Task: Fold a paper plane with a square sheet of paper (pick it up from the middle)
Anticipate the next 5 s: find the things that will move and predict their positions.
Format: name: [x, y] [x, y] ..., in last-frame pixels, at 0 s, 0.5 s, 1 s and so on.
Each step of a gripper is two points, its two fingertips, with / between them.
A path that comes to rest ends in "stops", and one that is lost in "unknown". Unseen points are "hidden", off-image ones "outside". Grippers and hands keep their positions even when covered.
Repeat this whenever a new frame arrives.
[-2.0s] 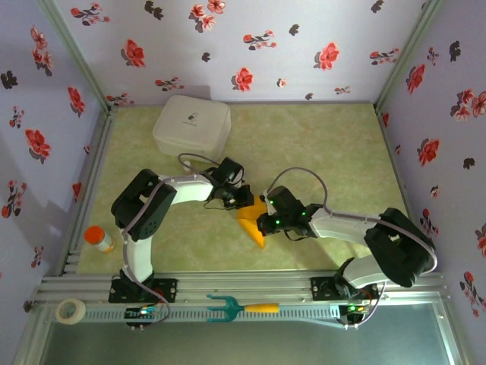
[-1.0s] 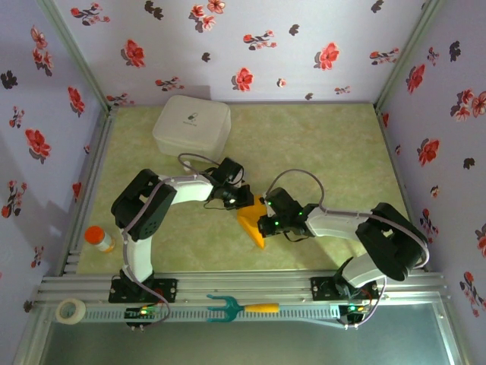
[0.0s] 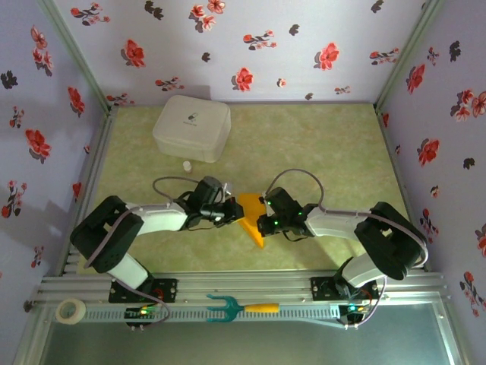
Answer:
robot's left gripper: [245, 215]/[246, 215] [252, 219]/[252, 218] [251, 221]/[252, 221] [248, 226]/[248, 226] stops
robot's right gripper: [260, 226]/[260, 225] [260, 225]/[260, 225] [260, 225]/[260, 225] [260, 225]/[260, 225] [257, 216]/[266, 215] [249, 231]/[249, 231] [248, 235]/[248, 235] [251, 239]/[251, 239] [254, 242]/[255, 242] [262, 248]/[262, 248] [254, 230]/[254, 231]

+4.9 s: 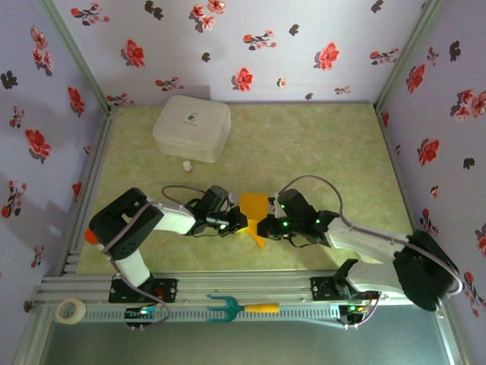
robot's left gripper: [249, 226]/[249, 226] [249, 226]/[250, 226] [251, 223]/[251, 223] [248, 223]/[248, 222] [239, 216]/[240, 216] [234, 207]/[234, 207] [246, 221]/[247, 221] stops
robot's right gripper: [257, 231]/[258, 232] [254, 235]/[254, 235] [254, 236]/[255, 237] [254, 236]/[255, 236] [255, 235]/[255, 235] [254, 235]/[254, 235] [254, 234]/[255, 234] [249, 229]/[250, 229] [254, 235]/[254, 236] [265, 243]/[266, 244] [256, 230]/[256, 231]

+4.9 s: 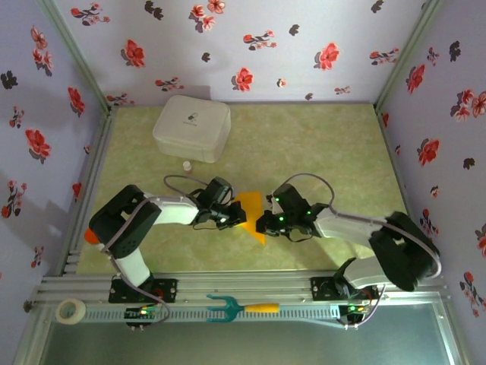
robot's left gripper: [246, 221]/[246, 220] [243, 219]/[244, 219] [245, 221]/[245, 221] [239, 217]/[239, 217] [242, 212]/[242, 212] [246, 220]/[246, 220] [245, 219]/[246, 219] [243, 216]/[243, 215] [227, 209]/[235, 206] [225, 207]/[234, 202] [231, 206]/[242, 199]
robot's right gripper: [257, 229]/[257, 229] [257, 234]/[258, 234] [258, 234]/[258, 234] [258, 234]/[258, 234] [258, 233]/[258, 234] [259, 232]/[259, 232] [262, 240]/[263, 240] [274, 234]/[276, 235] [263, 217]/[269, 219] [261, 209]/[262, 210] [265, 208]/[266, 208]

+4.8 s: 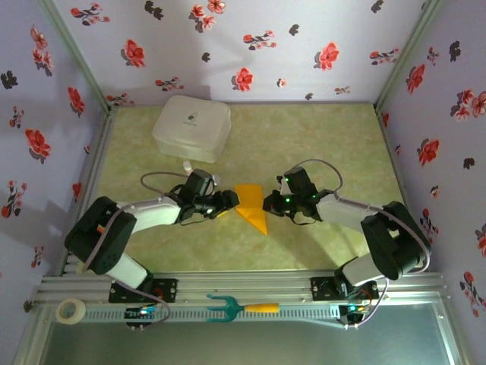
robot's left gripper: [228, 209]/[239, 202] [236, 203]/[246, 197] [242, 199]/[247, 195] [241, 195]/[241, 194] [238, 192]/[238, 191] [241, 195]/[243, 193] [242, 194]/[244, 192] [242, 194]/[244, 192] [242, 194]/[244, 193] [242, 194]/[244, 193] [236, 196]/[244, 189]
robot's right gripper: [263, 207]/[264, 207] [265, 208]/[266, 208] [266, 208]/[268, 209] [272, 207]/[279, 210] [272, 207]/[280, 208] [263, 217]/[272, 213] [255, 223]/[264, 215] [253, 220]/[261, 212] [255, 218]/[260, 214] stops

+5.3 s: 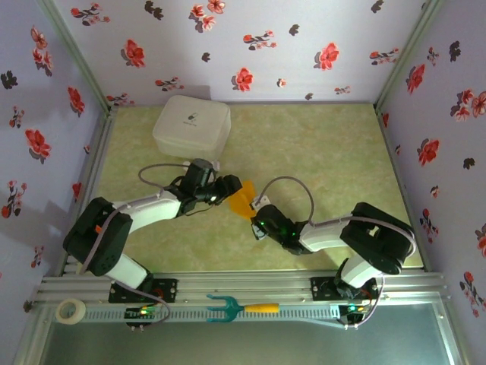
robot's left gripper: [232, 193]/[242, 186] [234, 192]/[239, 188] [237, 196]/[239, 195] [240, 202]/[242, 201] [240, 205]/[241, 204] [240, 205]/[241, 204] [240, 205]/[241, 204] [239, 204]/[242, 203] [248, 193]/[249, 192] stops

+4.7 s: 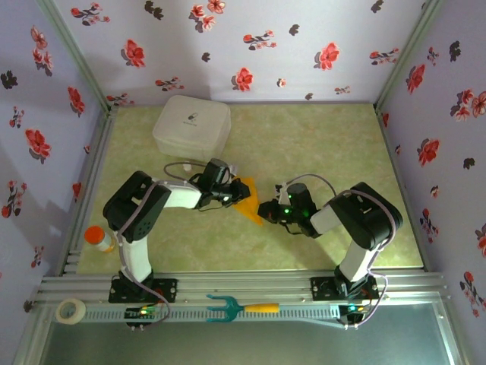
robot's right gripper: [256, 211]/[256, 211] [256, 211]/[256, 211] [256, 211]/[256, 211] [256, 211]/[256, 211] [256, 211]/[256, 211] [254, 209]/[257, 212] [257, 214]/[259, 214] [257, 215]/[259, 216] [258, 216]/[260, 217] [259, 220]/[260, 220] [260, 222]/[262, 222]

